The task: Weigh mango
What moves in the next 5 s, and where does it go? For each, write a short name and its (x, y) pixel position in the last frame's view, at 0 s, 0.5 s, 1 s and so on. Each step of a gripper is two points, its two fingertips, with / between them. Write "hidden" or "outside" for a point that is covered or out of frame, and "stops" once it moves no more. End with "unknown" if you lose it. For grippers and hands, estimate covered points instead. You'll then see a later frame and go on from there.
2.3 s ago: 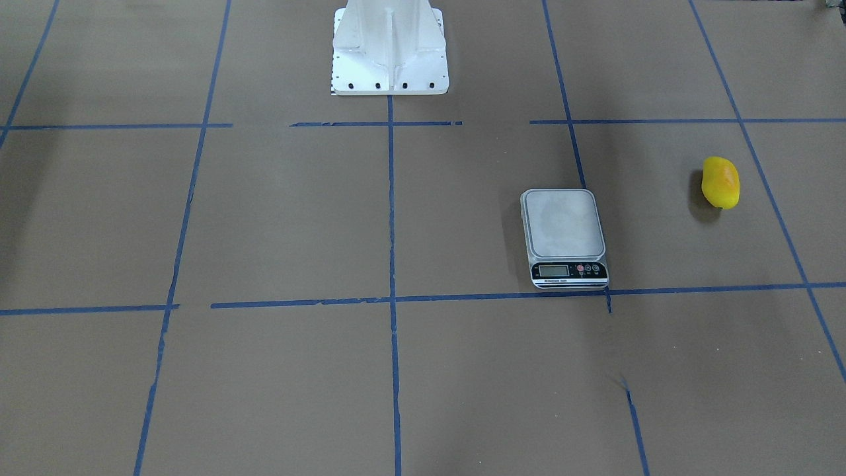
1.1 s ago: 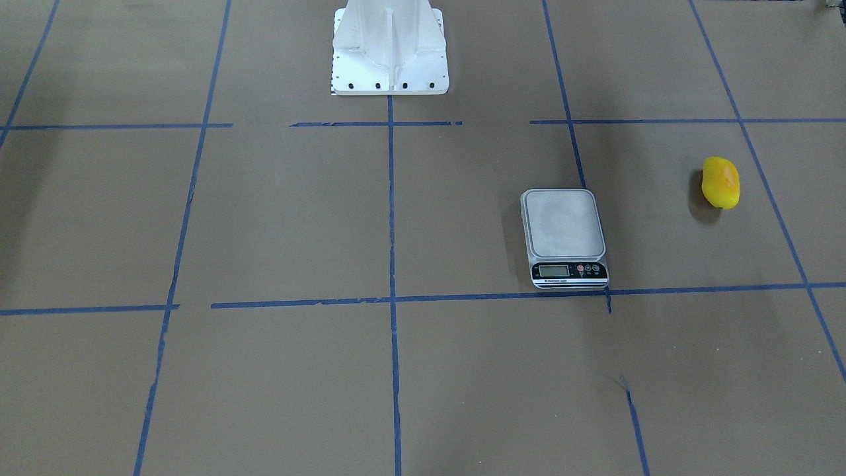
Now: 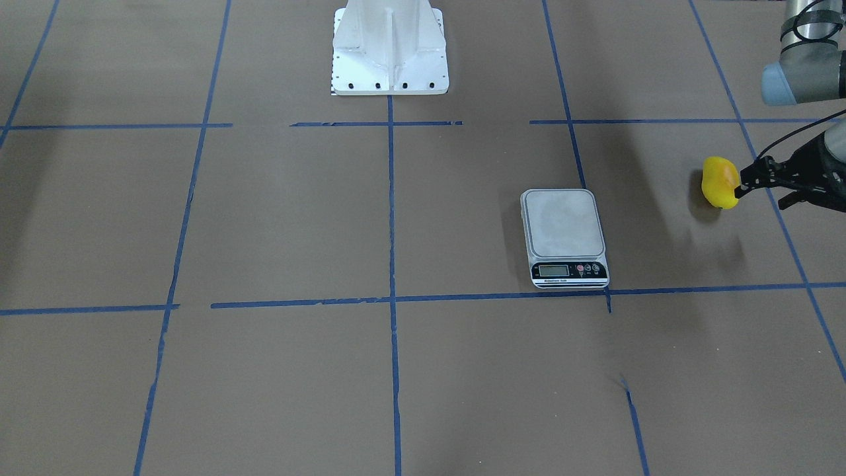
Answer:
yellow mango: (720, 182) (721, 181) (721, 179) (722, 178) (722, 178) (722, 178) (689, 177) (632, 185) (568, 203) (561, 212) (567, 220)
robot's left gripper: (776, 206)/(735, 195) (761, 203)/(722, 191) (757, 199)/(718, 186) (756, 193)/(718, 180) (748, 189)/(711, 176) (738, 186)/(705, 174) (705, 181)/(682, 172) (620, 187)/(598, 179) (561, 206)/(536, 199) (577, 231)/(550, 224) (581, 231)/(550, 223)

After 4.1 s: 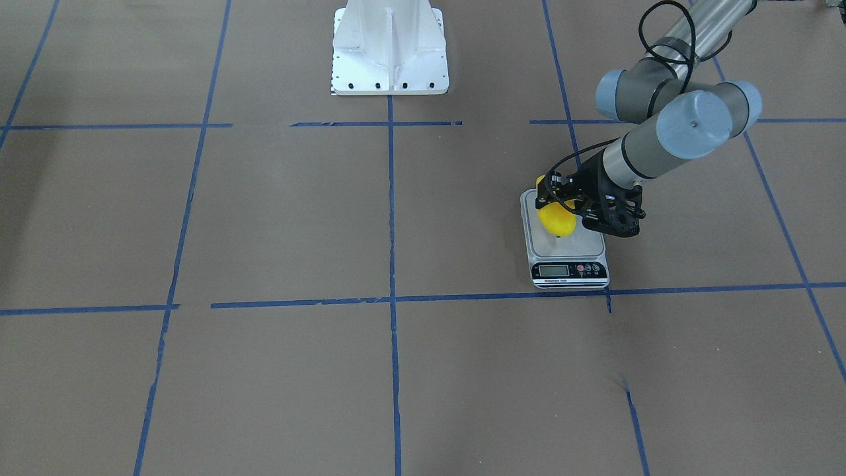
yellow mango: (556, 206) (562, 214) (568, 221) (572, 227) stops
robot's left gripper: (562, 212)/(536, 205) (577, 232)/(550, 224) (584, 231)/(548, 221) (609, 229)/(567, 216) (785, 220)/(736, 205) outside outside outside outside stops

